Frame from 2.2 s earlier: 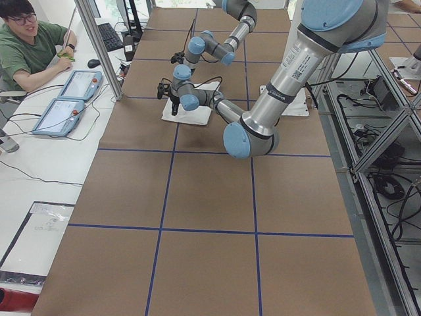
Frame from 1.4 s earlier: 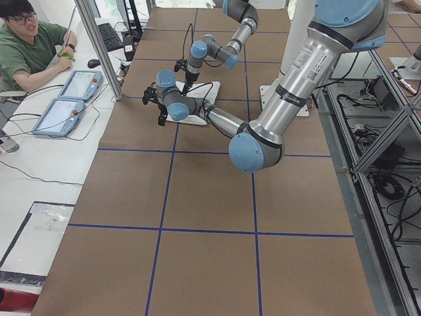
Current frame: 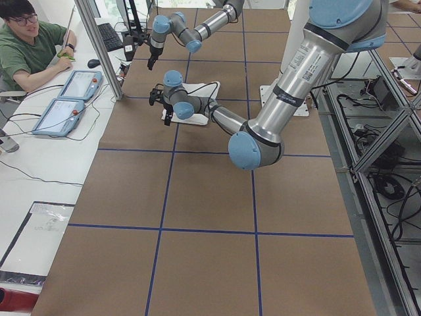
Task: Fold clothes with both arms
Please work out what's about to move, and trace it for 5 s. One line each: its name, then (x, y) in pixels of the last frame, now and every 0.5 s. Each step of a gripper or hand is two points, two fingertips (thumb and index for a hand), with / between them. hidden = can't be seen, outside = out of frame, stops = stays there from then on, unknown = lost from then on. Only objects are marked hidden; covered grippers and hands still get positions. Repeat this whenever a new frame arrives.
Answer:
green-handled reacher stick: (67, 37) (59, 34) (50, 31) (49, 29) (54, 29) (59, 30) (60, 37) (60, 46) (60, 49) (61, 47) (62, 45)
hand on the left: (66, 57)/(72, 62) (63, 50)/(69, 54) (59, 42)/(66, 46) (61, 42)/(67, 46) (67, 48)/(72, 53) (72, 53)/(77, 59) stops
hand on the right: (61, 52)/(65, 57) (53, 44)/(57, 48) (45, 36)/(50, 39) (42, 30)/(46, 33) (44, 27)/(45, 30) (46, 24)/(45, 28) (47, 28)/(50, 34) (48, 35)/(51, 41) stops
robot's left gripper: (167, 125)/(172, 111) (174, 120)/(177, 109) (171, 121)/(172, 109) (157, 127)/(158, 116) (146, 123)/(149, 112) (144, 127)/(149, 115) (143, 129)/(149, 116) (144, 132)/(150, 119) stops
robot's right gripper: (151, 70)/(156, 60) (156, 66)/(160, 57) (158, 66)/(161, 57) (159, 66)/(162, 58) (164, 74)/(168, 65) (173, 89)/(179, 81) (178, 92)/(184, 86) (179, 90)/(180, 89) (177, 88)/(177, 88) (173, 85)/(174, 84) (174, 90)/(180, 83)

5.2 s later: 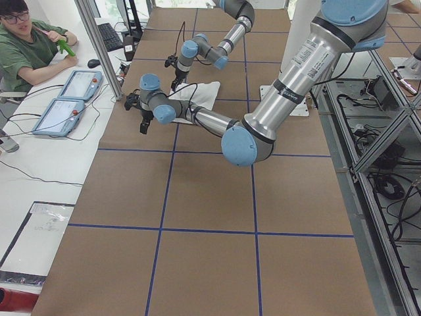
green-handled reacher stick: (62, 44) (61, 44) (59, 45) (58, 45) (57, 45) (54, 43) (52, 39) (49, 37) (43, 35) (37, 33) (35, 31)
hand on the left: (72, 55)/(77, 59) (72, 55)/(77, 58) (72, 54)/(77, 58) (71, 54)/(77, 58) (71, 54)/(76, 58) (71, 54)/(76, 57) (71, 53)/(76, 57) (69, 53)/(74, 56) (57, 54)/(64, 57) (46, 55)/(54, 58) (36, 55)/(46, 58)
hand on the right: (48, 35)/(52, 41) (47, 35)/(51, 41) (45, 34)/(50, 41) (44, 34)/(49, 41) (44, 34)/(49, 40) (42, 31)/(47, 37) (40, 28)/(45, 34) (37, 24)/(43, 30) (37, 20)/(39, 22) (37, 16)/(35, 13) (37, 13)/(33, 6)
robot's left gripper: (145, 133)/(151, 120) (145, 134)/(151, 120) (145, 134)/(151, 120) (145, 133)/(151, 120) (147, 131)/(153, 118) (149, 133)/(156, 119) (145, 145)/(155, 132) (139, 178)/(154, 164) (175, 223)/(185, 201) (195, 227)/(201, 204) (195, 229)/(201, 205)
robot's right gripper: (174, 91)/(180, 84) (173, 92)/(178, 87) (175, 89)/(175, 89) (171, 86)/(171, 86) (169, 86)/(171, 83) (169, 73)/(172, 65) (175, 49)/(175, 40) (185, 28)/(182, 21) (201, 17)/(200, 11) (210, 15)/(209, 10) (213, 11)/(213, 6)

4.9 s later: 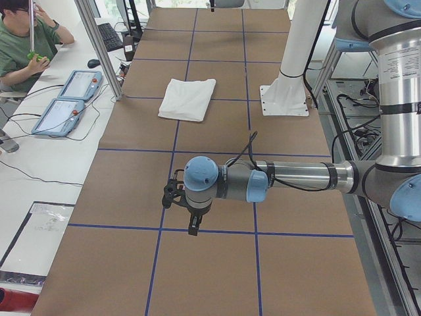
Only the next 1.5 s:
green-handled reacher stick: (32, 32) (48, 30) (52, 39) (56, 49)
hand on the right: (36, 13)/(32, 6) (42, 12)/(37, 7) (44, 11)/(40, 5) (46, 9)/(43, 3)
robot's right gripper: (213, 12)/(212, 6) (219, 9)/(218, 4) (222, 8)/(222, 2) (222, 8)/(222, 2)

